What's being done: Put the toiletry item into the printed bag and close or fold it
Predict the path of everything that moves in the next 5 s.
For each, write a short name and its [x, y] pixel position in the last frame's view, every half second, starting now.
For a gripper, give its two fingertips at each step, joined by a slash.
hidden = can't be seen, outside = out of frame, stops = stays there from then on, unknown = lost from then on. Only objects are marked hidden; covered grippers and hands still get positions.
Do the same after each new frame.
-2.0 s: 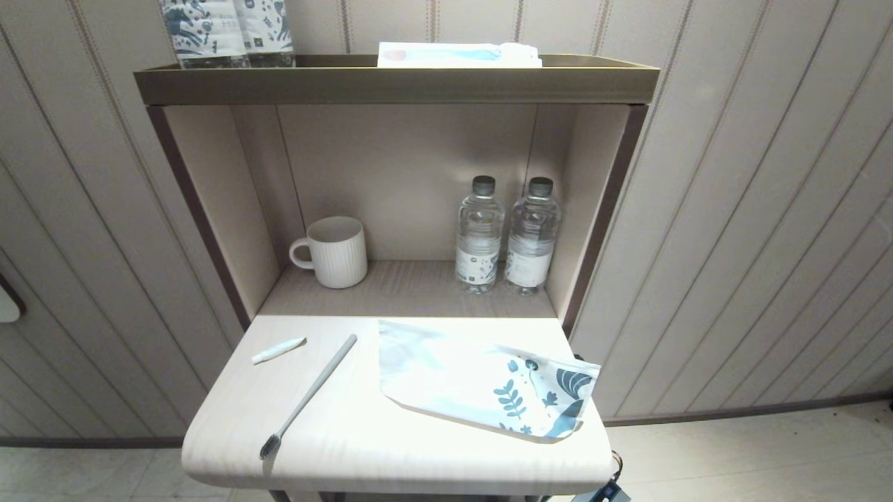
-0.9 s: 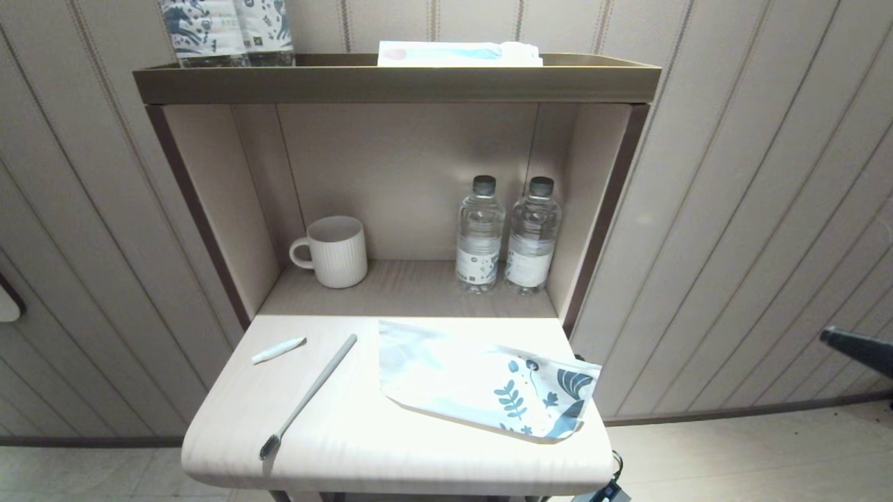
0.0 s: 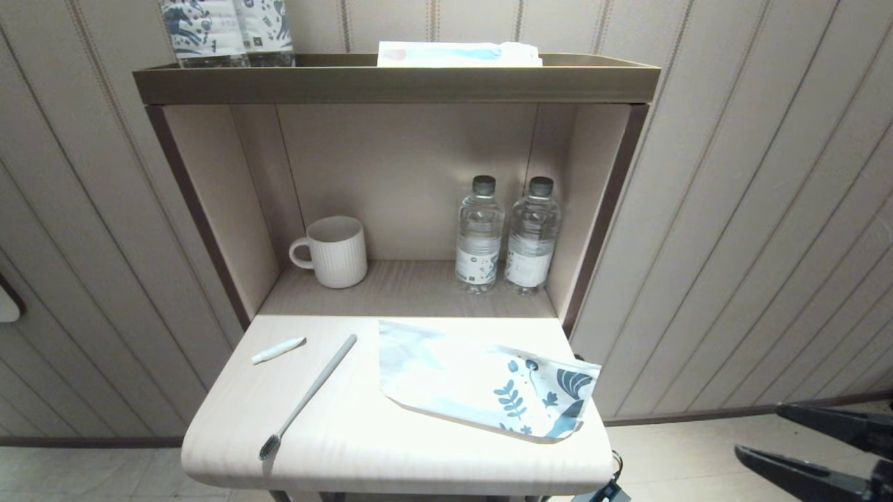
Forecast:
white leaf-printed zip bag: [484, 382] [484, 382] [484, 382] [484, 382] [484, 382] [484, 382] [484, 382] [484, 381] [484, 371] [486, 360] [491, 353]
robot's right gripper: [729, 451]/[771, 410] [680, 452]/[715, 394] [645, 484]/[667, 402] [584, 428]/[604, 361] [562, 422]/[577, 359] [548, 420]/[563, 358] [535, 424]/[549, 361] [532, 407]/[542, 364] [533, 390]/[533, 388] [546, 371]/[547, 369] [588, 360]/[588, 356]

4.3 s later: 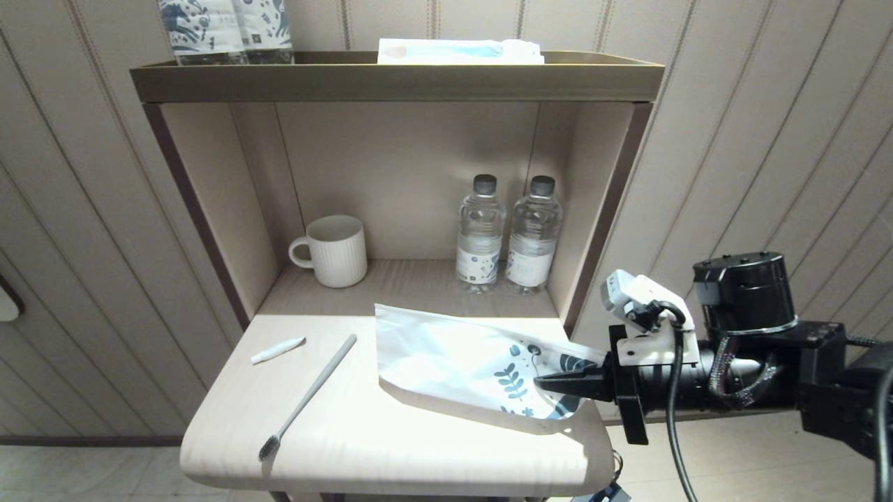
white leaf-printed zip bag: [484, 363] [489, 356] [494, 350] [495, 346] [461, 369] [454, 400] [428, 383] [402, 366] [409, 358] [409, 355] [405, 350]
robot's left gripper: outside outside outside outside outside [195, 189]/[195, 190] [327, 299]/[326, 302] [342, 300]/[340, 302] [394, 269]/[394, 271] [420, 288]/[420, 290] [442, 274]/[440, 331]
robot's right gripper: [536, 384]/[536, 382] [570, 362]/[570, 359] [595, 356]/[595, 353] [572, 374]/[572, 371] [530, 383]/[531, 380] [517, 409]/[518, 405] [499, 411]/[500, 407] [463, 374]/[464, 370] [466, 368]/[467, 365] [467, 355]/[467, 353] [464, 354]/[465, 351]

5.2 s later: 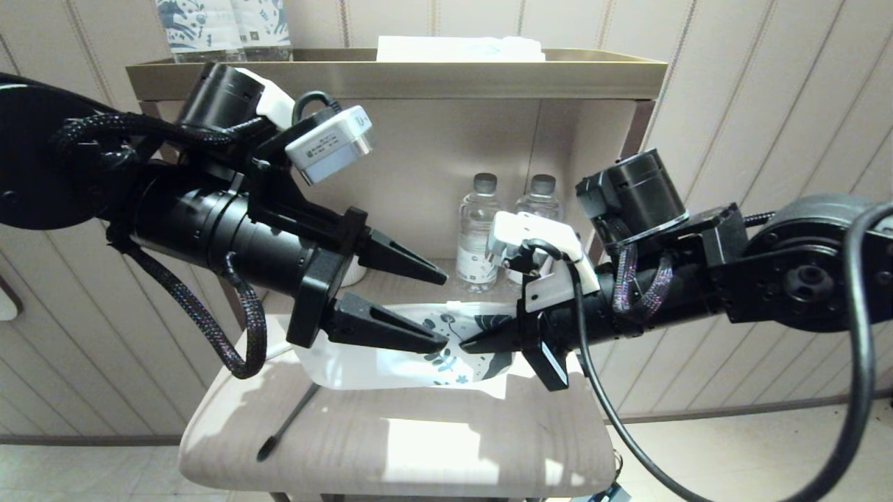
white leaf-printed zip bag: [405, 347] [405, 343] [405, 340] [404, 341] [403, 342] [401, 343] [414, 340] [434, 334] [456, 330] [472, 333] [476, 334]
robot's left gripper: [446, 279]/[447, 345] [448, 272]/[457, 345] [451, 273]/[464, 346] [451, 272]/[466, 344] [457, 290]/[464, 327] [460, 305]/[461, 309] [455, 308]/[456, 311] [432, 311]/[433, 315] [392, 313]/[393, 316] [371, 312]/[372, 315] [368, 308]/[370, 317]
robot's right gripper: [462, 349]/[462, 346] [461, 347]/[461, 344] [459, 344]/[460, 341] [458, 343]/[459, 340] [457, 344]/[458, 341] [456, 343]/[456, 340] [470, 342]/[470, 339] [491, 336]/[491, 333] [516, 331]/[516, 329] [536, 336]/[536, 333] [536, 336]/[537, 334]

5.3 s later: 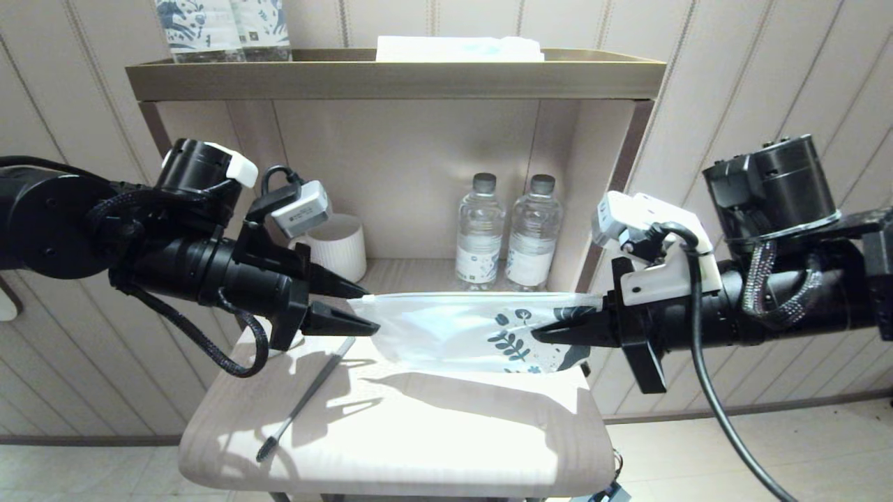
white leaf-printed zip bag: [476, 332] [471, 328] [466, 326] [464, 324] [461, 322] [457, 320] [450, 320] [447, 322] [446, 328] [459, 311] [472, 297]
robot's left gripper: [369, 297]/[376, 326] [374, 296]/[383, 345] [378, 302]/[388, 357] [384, 318]/[388, 341] [389, 331]/[389, 332] [403, 330]/[403, 332] [408, 330]/[408, 331] [405, 319]/[410, 350] [390, 315]/[398, 367] [359, 309]/[370, 366] [306, 304]/[326, 357]
robot's right gripper: [535, 336]/[536, 333] [529, 335]/[530, 332] [522, 332]/[523, 329] [520, 333]/[521, 330] [519, 329]/[519, 327] [495, 330]/[495, 327] [486, 333]/[486, 330] [489, 333]/[490, 331] [499, 329]/[499, 326] [515, 313]/[515, 311] [533, 302]/[533, 299]

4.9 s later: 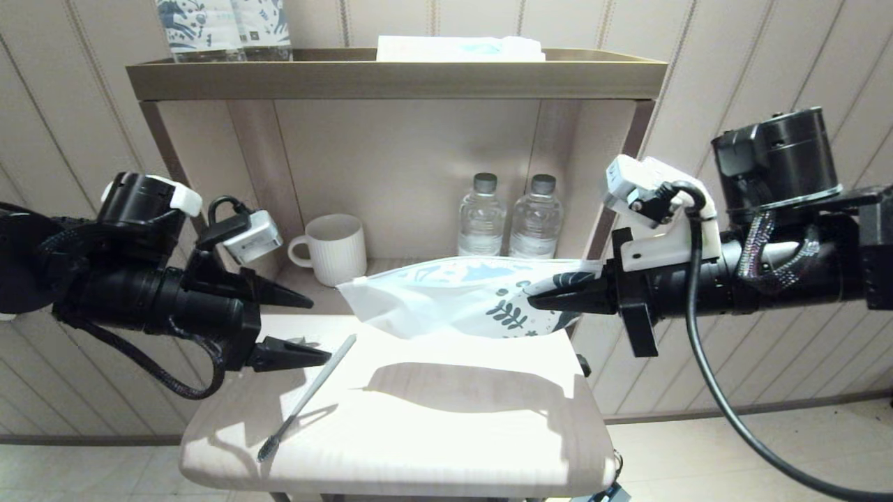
white leaf-printed zip bag: [470, 297] [480, 296] [486, 300] [490, 300] [491, 300] [491, 300] [490, 301] [481, 319] [477, 328] [474, 337] [470, 344]
small white toothpaste tube: [279, 350] [279, 350] [279, 350] [279, 350] [279, 350] [279, 349] [274, 329] [275, 242] [345, 257] [414, 272] [476, 287]
robot's left gripper: [313, 303]/[331, 356] [280, 307]/[305, 360] [280, 317]/[307, 368] [275, 321]/[303, 368] [274, 319]/[302, 365] [281, 332]/[293, 351] [287, 327]/[288, 329] [287, 229]/[288, 230] [374, 185]/[375, 187] [484, 242]/[486, 245] [494, 284]/[496, 287]
robot's right gripper: [531, 303]/[531, 300] [544, 302]/[544, 299] [551, 306]/[551, 303] [555, 307]/[555, 305] [555, 308]/[556, 305] [555, 307]/[556, 304] [554, 308]/[554, 306] [544, 327]/[544, 324] [533, 345]/[534, 342] stops

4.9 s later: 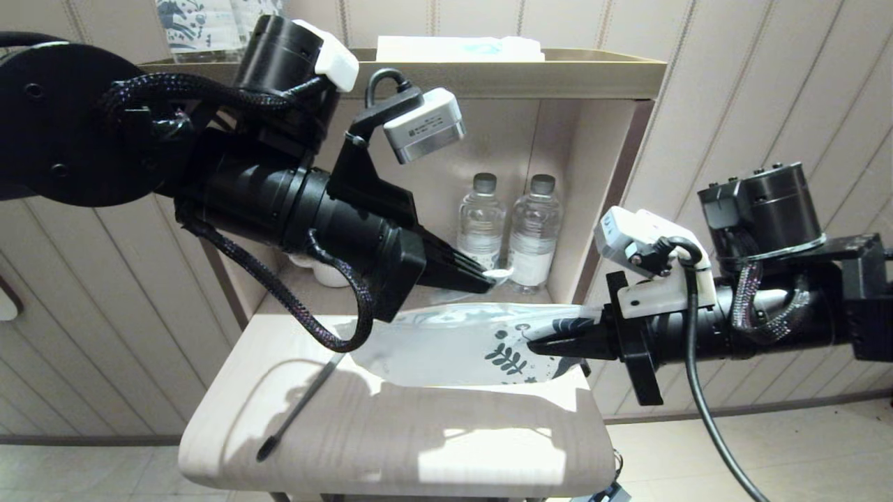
white leaf-printed zip bag: [470, 344] [469, 342] [469, 346] [469, 350] [469, 348] [471, 341] [476, 336] [484, 343] [498, 336] [510, 327] [512, 325]
small white toothpaste tube: [474, 284] [488, 301] hidden hidden hidden hidden hidden hidden hidden hidden hidden
robot's left gripper: [492, 280]/[493, 283] [506, 300]/[507, 303] [509, 309]/[510, 312] [508, 322]/[509, 325] [501, 332]/[502, 335] [494, 307]/[510, 354] [419, 254]/[441, 318] [319, 308]/[326, 327] [297, 346]/[304, 358] [293, 351]/[323, 389] [313, 333]/[351, 374]
robot's right gripper: [531, 347]/[531, 345] [528, 344]/[528, 341] [527, 348]/[528, 346] [528, 350]/[529, 347] [528, 351]/[529, 348] [529, 350]/[529, 348] [532, 342]/[533, 339] [546, 342]/[546, 339] [568, 337]/[568, 334] [580, 328]/[580, 325] [584, 323]/[584, 320]

